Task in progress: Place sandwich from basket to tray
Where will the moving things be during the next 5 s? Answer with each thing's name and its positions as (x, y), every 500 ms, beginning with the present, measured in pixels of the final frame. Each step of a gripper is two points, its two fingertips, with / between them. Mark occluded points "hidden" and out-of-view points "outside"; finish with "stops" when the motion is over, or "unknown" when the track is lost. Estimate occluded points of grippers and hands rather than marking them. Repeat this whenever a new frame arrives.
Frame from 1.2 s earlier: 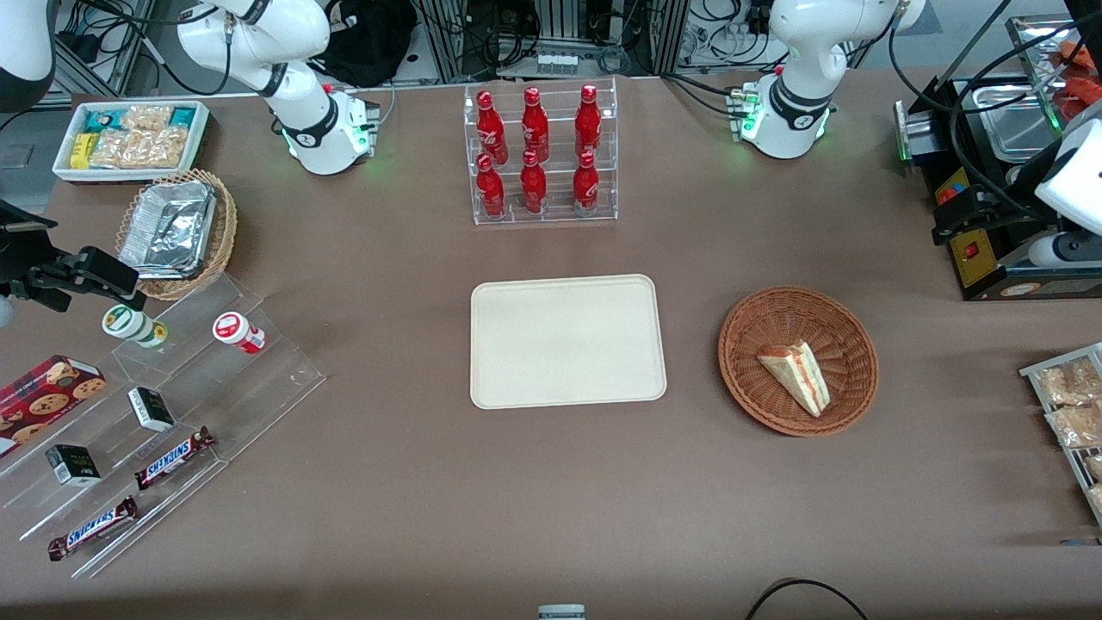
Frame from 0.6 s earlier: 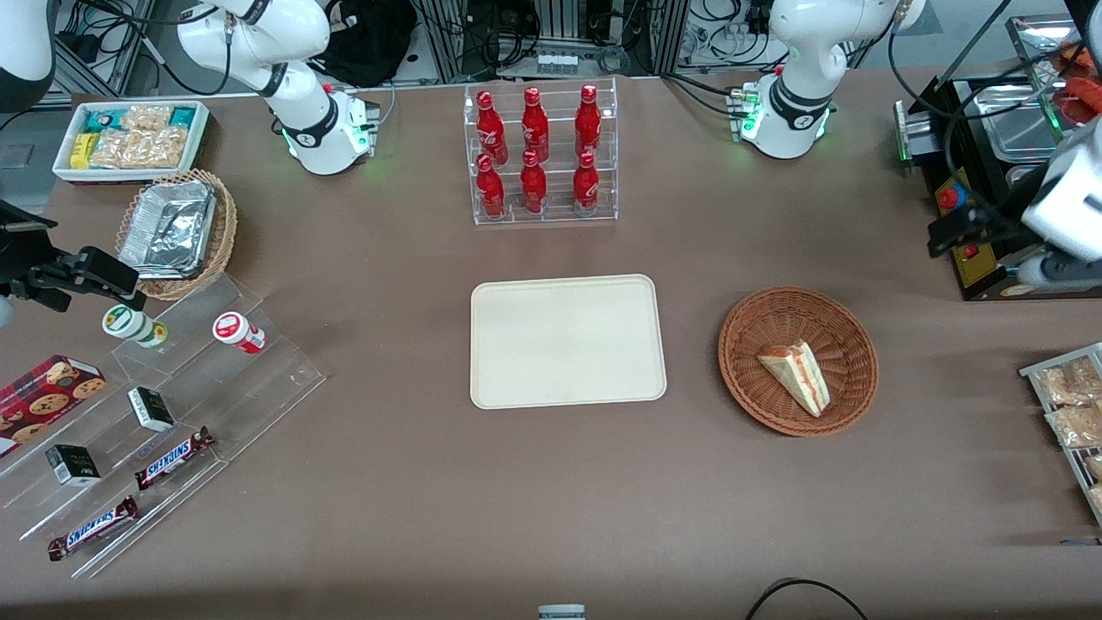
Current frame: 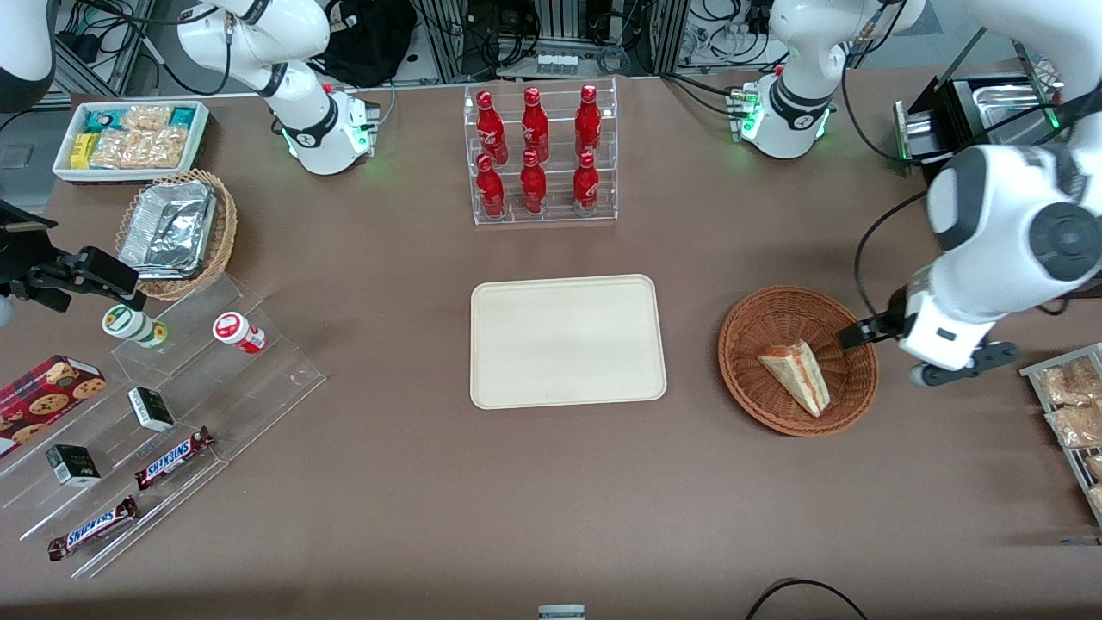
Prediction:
wedge sandwich: (797, 375) (797, 375) (797, 375) (798, 378) (793, 381) (744, 368) (652, 351) (598, 336) (575, 332) stops
gripper: (845, 344)/(896, 327) (799, 359)/(837, 334) (784, 364)/(819, 338) (782, 369)/(808, 350) (800, 371)/(808, 365) (736, 351)/(743, 348) (638, 325)/(646, 323) (594, 313)/(601, 312) (569, 312)/(576, 311) (561, 312)/(573, 312) (567, 313)/(614, 307)

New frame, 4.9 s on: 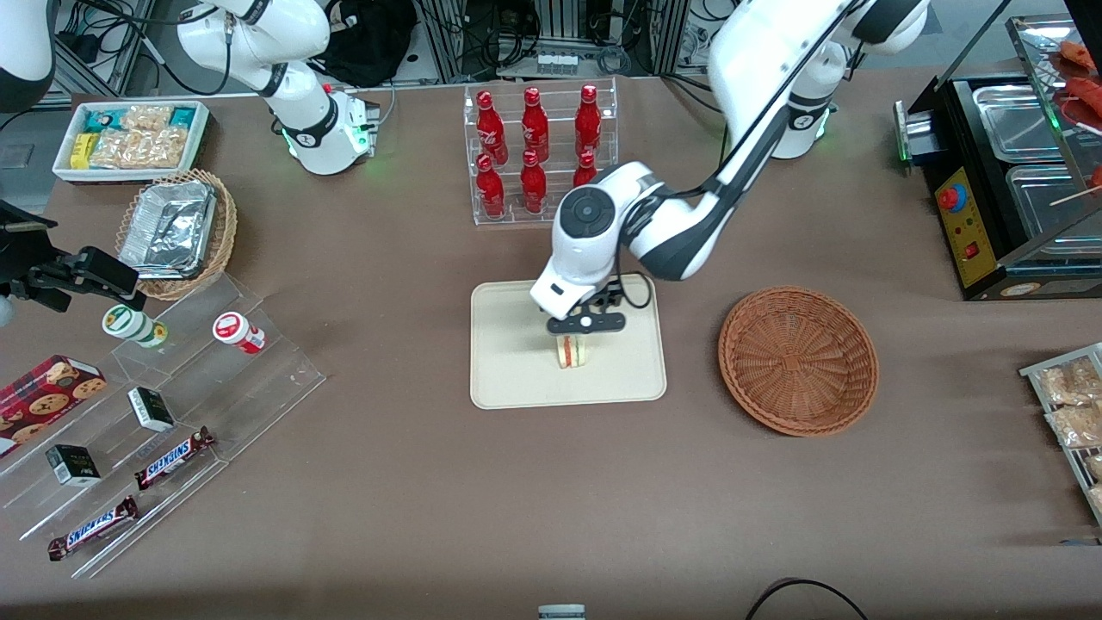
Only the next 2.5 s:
gripper: (559, 314)/(598, 311) (661, 309)/(713, 288) (824, 273)/(887, 253) (902, 232)/(972, 222) (907, 224)/(980, 220) (919, 234)/(993, 232)

